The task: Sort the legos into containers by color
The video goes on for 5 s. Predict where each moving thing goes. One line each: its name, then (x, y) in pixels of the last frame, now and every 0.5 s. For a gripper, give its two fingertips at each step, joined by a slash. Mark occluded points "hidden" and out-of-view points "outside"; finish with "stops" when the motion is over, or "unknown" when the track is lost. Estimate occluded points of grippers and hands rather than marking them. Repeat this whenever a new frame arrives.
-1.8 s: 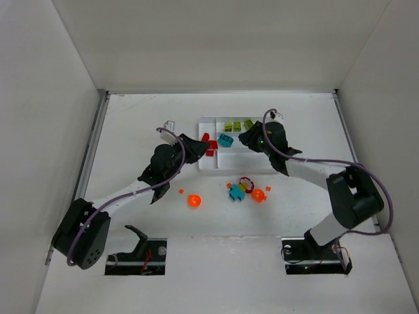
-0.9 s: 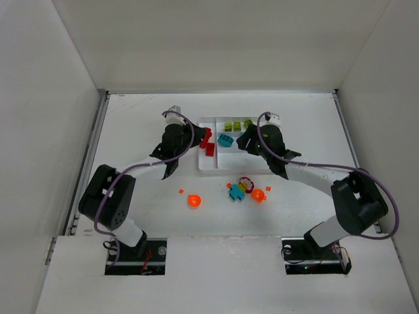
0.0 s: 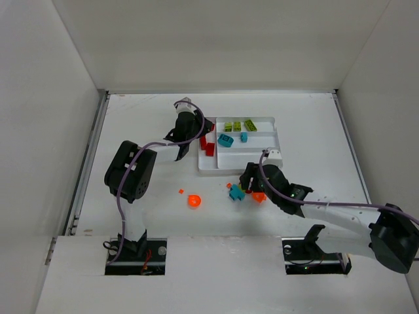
long teal brick: (238, 192) (238, 192) (238, 192) (238, 189) (235, 178) (230, 165) (223, 160) (217, 159) (211, 156) (203, 155) (200, 158)
small square teal brick: (234, 195) (234, 195) (234, 195) (233, 192) (230, 181) (225, 168) (219, 163) (212, 161) (207, 158) (199, 158) (196, 161)
lime green square brick: (242, 188) hidden hidden (242, 188) hidden hidden hidden (221, 157) (215, 153) (207, 152) (205, 155)
red rounded brick with flower print: (246, 184) (246, 184) (246, 184) (246, 182) (243, 172) (239, 160) (232, 156) (226, 155) (220, 150) (213, 149) (211, 151)
robot's left gripper: (206, 125)/(211, 123) (208, 135)/(215, 132) (205, 155)/(214, 154) (208, 157)/(219, 156) (213, 160)/(226, 162) (213, 163)/(227, 165) (213, 164)/(225, 165) (213, 162)/(219, 162) (210, 162)/(216, 162) (202, 156)/(204, 154) (200, 162)/(201, 160)
robot's right gripper: (241, 177)/(256, 177) (238, 180)/(256, 179) (238, 182)/(252, 181) (240, 181)/(252, 180) (236, 166)/(249, 167) (233, 151)/(246, 153) (228, 146)/(240, 149) (220, 147)/(231, 150) (219, 150)/(234, 153) (223, 153)/(233, 155) (214, 153)/(217, 154)

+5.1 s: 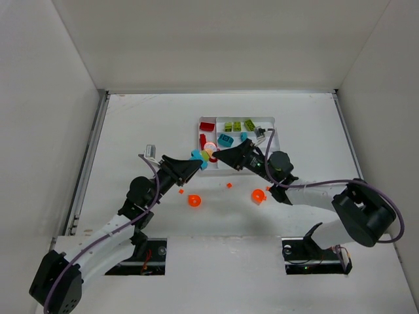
long teal brick: (200, 159) (200, 164) (194, 163) (194, 166) (200, 167) (204, 166) (204, 164) (208, 167) (213, 170) (214, 169) (216, 167)
small square teal brick: (195, 162) (196, 166) (189, 166) (189, 168) (196, 168) (200, 168) (200, 166) (204, 169) (210, 171) stops
lime green square brick: (205, 156) (206, 160) (211, 156) (215, 161) (221, 191) (223, 195) (224, 189) hidden hidden hidden hidden
red rounded brick with flower print: (211, 151) (211, 157) (218, 152) (221, 157) (225, 185) (228, 191) hidden (232, 186) (232, 186) hidden hidden
robot's left gripper: (200, 163)/(201, 160) (200, 167)/(200, 165) (189, 165)/(190, 162) (194, 170)/(195, 167) (199, 170)/(201, 167) (202, 170)/(205, 167) (203, 167)/(205, 164) (208, 171)/(210, 168) (213, 176)/(215, 172) stops
robot's right gripper: (213, 153)/(215, 155) (215, 154)/(216, 155) (226, 146)/(227, 147) (223, 154)/(226, 156) (223, 191)/(229, 192) (225, 191)/(235, 191) (224, 183)/(239, 181) (213, 183)/(227, 176) (210, 179)/(219, 174) (213, 176)/(218, 174) (216, 174)/(221, 171)

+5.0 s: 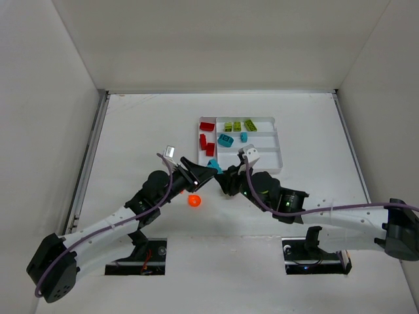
long teal brick: (216, 167) (217, 167) (218, 167) (235, 155) (250, 141) (256, 139) stops
small square teal brick: (211, 169) (212, 168) (213, 168) (206, 165) (212, 160) hidden hidden hidden hidden hidden (239, 144)
robot's left gripper: (212, 174)/(216, 169) (210, 173)/(214, 169) (211, 171)/(213, 169) (204, 167)/(206, 164) (208, 164)/(213, 162) (215, 147)/(222, 145) (229, 140)/(236, 139) (236, 140)/(243, 140) (236, 139)/(245, 140) (227, 130)/(236, 131) (213, 152)/(217, 152)
robot's right gripper: (216, 174)/(221, 171) (217, 174)/(222, 171) (217, 174)/(222, 172) (233, 162)/(238, 161) (251, 145)/(256, 147) (255, 141)/(259, 144) (257, 137)/(265, 146) (266, 146)/(271, 150) (260, 158)/(270, 163) (244, 180)/(253, 181) (224, 191)/(243, 186)

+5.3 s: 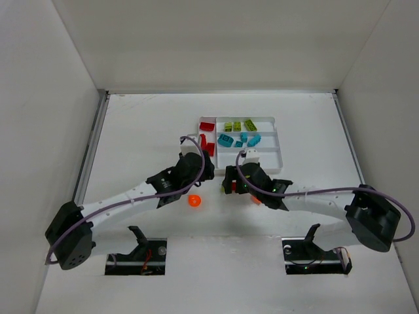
lime green square brick: (224, 187) (225, 187) (225, 181) (223, 175) (225, 173) (224, 171) (214, 170) (204, 168) (198, 168) (196, 168) hidden
red rounded brick with flower print: (232, 186) hidden hidden hidden hidden (232, 170) (226, 165) (219, 161) (213, 159) (208, 163) (208, 164)
robot's left gripper: (202, 166)/(213, 166) (198, 177)/(212, 176) (207, 183)/(220, 181) (214, 180)/(224, 177) (217, 176)/(227, 172) (218, 172)/(226, 168) (220, 170)/(224, 168) (197, 162)/(201, 159) (192, 165)/(197, 163) (191, 165)/(196, 162) (195, 161)/(201, 158)
robot's right gripper: (223, 183)/(241, 180) (228, 185)/(239, 184) (228, 177)/(238, 176) (227, 174)/(235, 173) (229, 174)/(236, 175) (230, 170)/(234, 172) (228, 170)/(232, 172) (229, 167)/(233, 169) (208, 152)/(215, 155) (207, 156)/(217, 160) (220, 147)/(225, 149)

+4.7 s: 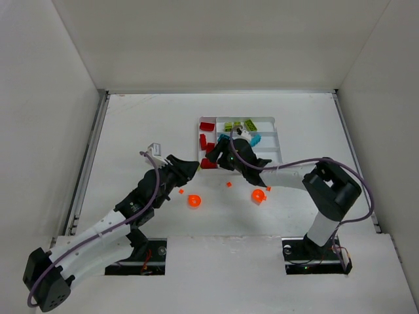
lime green square brick: (197, 168) hidden hidden hidden hidden (266, 126) stops
robot's left gripper: (192, 165)/(197, 162) (204, 150)/(211, 148) (230, 118)/(237, 117) (243, 117)/(250, 116) (247, 120)/(254, 120) (252, 122)/(264, 121) (227, 118)/(235, 116) (181, 171)/(191, 169) (172, 186)/(183, 184) (172, 189)/(184, 187) (173, 191)/(185, 190)
robot's right gripper: (207, 155)/(218, 159) (244, 140)/(245, 141) (260, 158)/(262, 159) (261, 162)/(265, 163) (268, 160)/(271, 161) (270, 158)/(275, 160) (244, 169)/(250, 170) (223, 180)/(232, 179) (222, 183)/(231, 183) (224, 185)/(226, 185) (234, 159)/(237, 159)

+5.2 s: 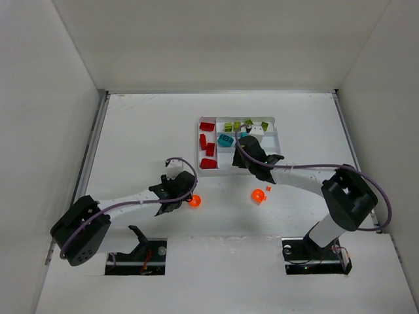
robot's left gripper: (174, 190)/(185, 189) (177, 188)/(184, 188) (181, 189)/(188, 189) (181, 192)/(187, 191) (182, 191)/(186, 191) (185, 182)/(188, 182) (193, 186)/(201, 186) (202, 193)/(211, 195) (206, 192)/(212, 193) stops
robot's right gripper: (235, 157)/(243, 158) (228, 161)/(238, 161) (229, 164)/(239, 164) (228, 164)/(238, 164) (226, 165)/(236, 165) (230, 166)/(240, 166) (233, 166)/(238, 166) (240, 169)/(246, 170) stops

